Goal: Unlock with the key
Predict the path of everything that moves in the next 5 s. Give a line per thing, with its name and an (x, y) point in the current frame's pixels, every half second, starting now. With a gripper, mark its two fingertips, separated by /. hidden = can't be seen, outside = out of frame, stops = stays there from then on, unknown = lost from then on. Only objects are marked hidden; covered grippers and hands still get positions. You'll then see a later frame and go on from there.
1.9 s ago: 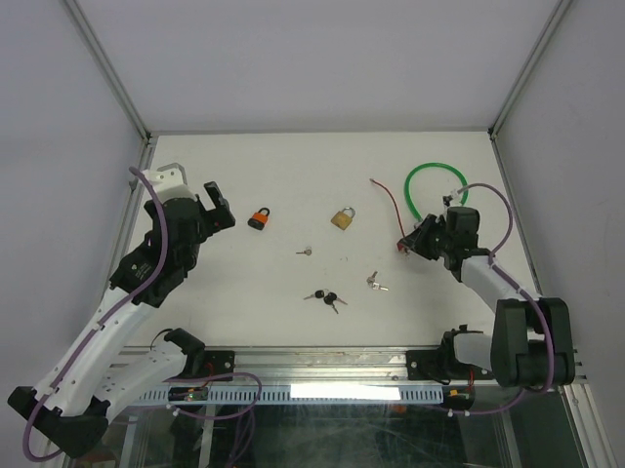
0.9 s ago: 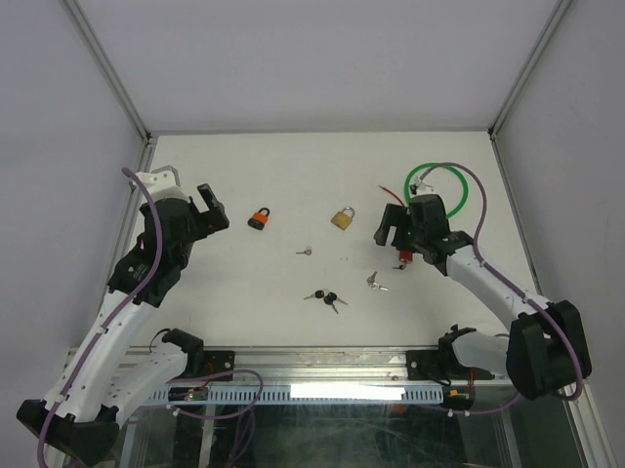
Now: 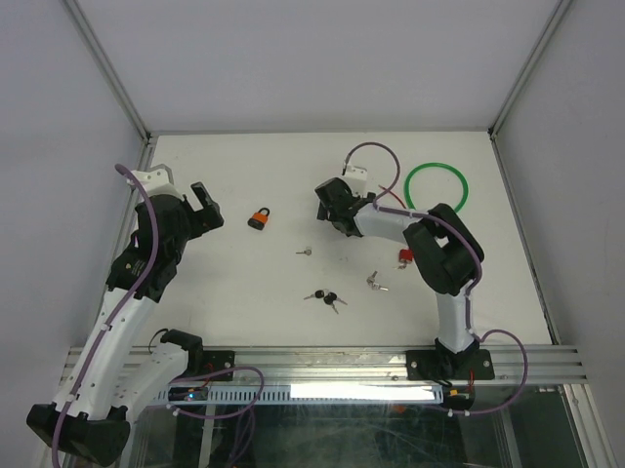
small silver key: (305, 252) (305, 252) (305, 252) (305, 252) (305, 252) (305, 252) (305, 252) (306, 253) (304, 246) (294, 247) (288, 246)
robot's left gripper: (180, 218)/(216, 205) (180, 218)/(216, 205) (183, 218)/(218, 205) (184, 218)/(218, 205) (184, 218)/(218, 205) (186, 219)/(220, 206) (186, 219)/(220, 206) (204, 220)/(234, 207) (232, 235)/(255, 220) (261, 243)/(277, 228) (275, 242)/(284, 233)
robot's right gripper: (330, 211)/(359, 217) (340, 219)/(355, 222) (335, 242)/(350, 240) (320, 256)/(337, 251) (309, 252)/(328, 241) (303, 255)/(314, 245) (306, 252)/(310, 248) (310, 256)/(310, 256) (307, 246)/(307, 246) (296, 250)/(296, 250) (291, 247)/(291, 247)

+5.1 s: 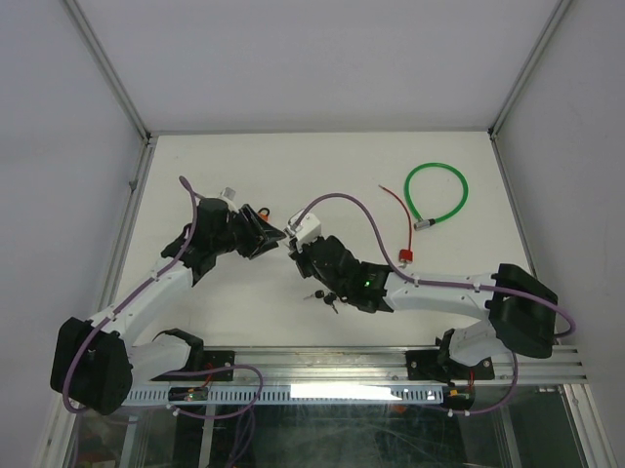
small silver key: (287, 245) (281, 242) (282, 240) (282, 237) (288, 236) (295, 238) (298, 242) (320, 237) (352, 236) (370, 238) (374, 238)
robot's left gripper: (277, 243)/(284, 235) (282, 241)/(285, 238) (285, 241)/(286, 240) (281, 226)/(281, 226) (290, 222)/(291, 223) (297, 229)/(297, 230) (301, 231)/(301, 232) (296, 225)/(306, 231) (310, 237)/(332, 238) (318, 251)/(345, 252) (320, 250)/(339, 252)
robot's right gripper: (291, 247)/(291, 247) (290, 250)/(290, 250) (286, 250)/(287, 250) (299, 240)/(308, 233) (295, 249)/(303, 238) (295, 246)/(300, 236) (296, 244)/(296, 243) (314, 240)/(314, 240) (355, 240)/(355, 240) (372, 243)/(372, 243) (375, 243)/(375, 243)

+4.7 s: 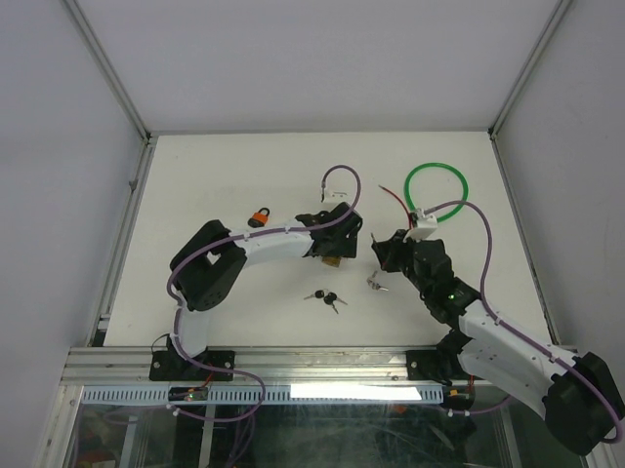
brass padlock: (332, 256) (323, 262) (307, 275) (306, 275) (306, 275) (304, 270) (302, 262) (306, 250) stops
small silver key: (373, 239) (374, 237) (373, 239) (372, 238) (372, 238) (367, 243) (357, 250) (334, 262) (319, 263) stops
robot's left gripper: (322, 249)/(348, 251) (318, 254)/(332, 255) (296, 269)/(318, 271) (296, 272)/(318, 277) (297, 273)/(320, 280) (300, 272)/(315, 277) (298, 264)/(313, 261) (301, 250)/(314, 242) (305, 252)/(317, 242) stops
robot's right gripper: (375, 244)/(375, 244) (376, 243)/(376, 243) (374, 244)/(374, 244) (374, 244)/(374, 244) (373, 244)/(373, 244) (373, 245)/(373, 245) (358, 255)/(358, 255) (335, 269)/(335, 269) (321, 267)/(321, 267) stops

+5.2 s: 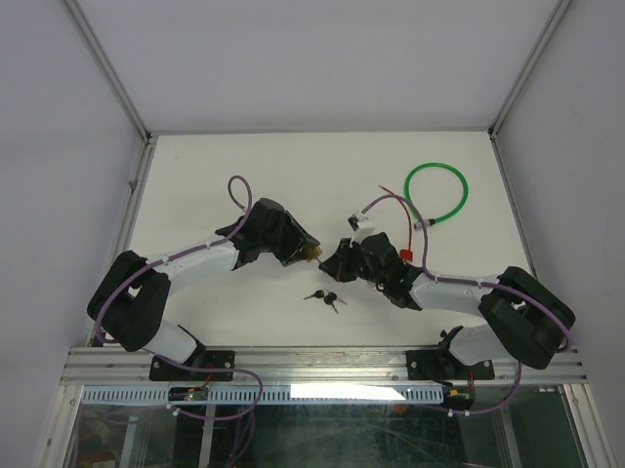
robot's left gripper: (307, 255)/(317, 243) (310, 251)/(320, 240) (307, 249)/(315, 239) (305, 240)/(311, 234) (306, 250)/(313, 243) (309, 251)/(316, 243) (294, 240)/(302, 229) (294, 245)/(303, 234) (302, 247)/(311, 236) (312, 238)/(319, 229) (306, 232)/(316, 226)
robot's right gripper: (321, 265)/(321, 265) (319, 255)/(319, 255) (315, 254)/(315, 254) (309, 249)/(310, 248) (305, 259)/(315, 247) (305, 253)/(311, 246) (310, 253)/(311, 251) (309, 258)/(311, 256) (303, 265)/(305, 263) (304, 263)/(305, 261) (316, 257)/(317, 255)

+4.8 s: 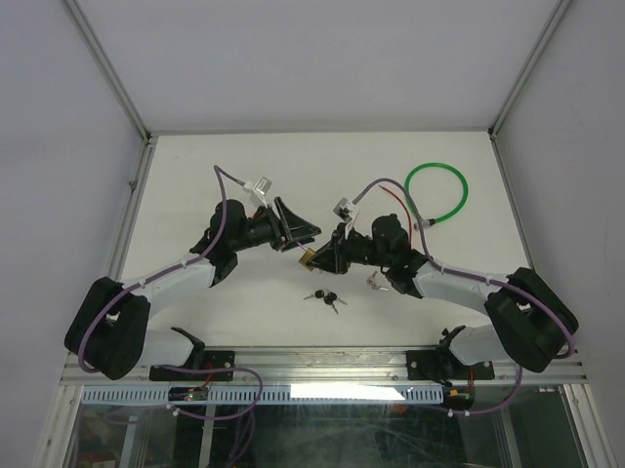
brass padlock: (307, 256) (342, 250) (356, 252) (359, 253) (359, 253) hidden hidden (359, 253) stops
bunch of black-headed keys: (327, 297) (327, 297) (327, 297) (327, 297) (327, 297) (327, 297) (326, 297) (324, 295) (309, 275) (304, 272) (302, 269)
robot's left gripper: (313, 236)/(320, 229) (282, 217)/(298, 210) (231, 201)/(262, 196) (203, 214)/(240, 207) (188, 216)/(224, 206) (206, 224)/(241, 217) (211, 227)/(245, 222) (221, 229)/(253, 223) (245, 251)/(269, 240) (269, 257)/(283, 244) (282, 263)/(296, 247)
robot's right gripper: (308, 260)/(309, 258) (341, 254)/(344, 253) (354, 255)/(357, 256) (357, 248)/(377, 250) (358, 254)/(383, 252) (319, 291)/(339, 280) (320, 298)/(327, 291) (320, 292)/(320, 292) (308, 274)/(308, 274) (304, 269)/(304, 269) (302, 265)/(302, 265)

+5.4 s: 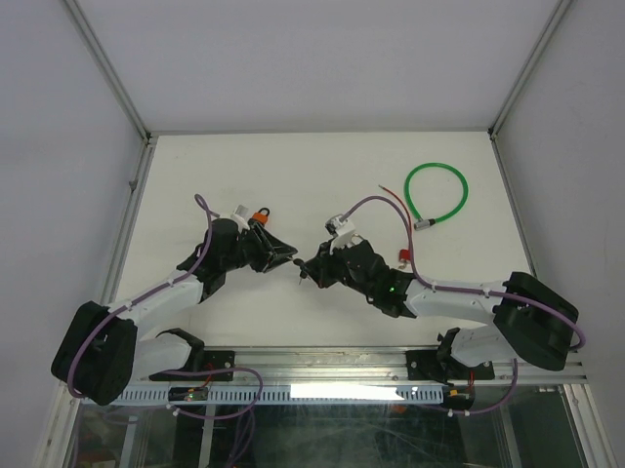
bunch of black-headed keys: (301, 267) (300, 257) (300, 247) (298, 244) (298, 243) (304, 242) (319, 243) (337, 246) stops
robot's left gripper: (291, 255)/(295, 250) (291, 247)/(291, 247) (292, 229)/(293, 228) (290, 226)/(291, 226) (291, 227)/(292, 226) (287, 229)/(299, 224) (258, 214)/(292, 204) (242, 216)/(276, 218) (243, 208)/(272, 215) (250, 218)/(271, 223) (253, 219)/(266, 221)
robot's right gripper: (302, 265)/(302, 265) (301, 267)/(311, 258) (298, 254)/(309, 236) (294, 248)/(301, 236) (294, 243)/(298, 237) (301, 237)/(301, 237) (323, 229)/(323, 229) (337, 243)/(337, 243) stops

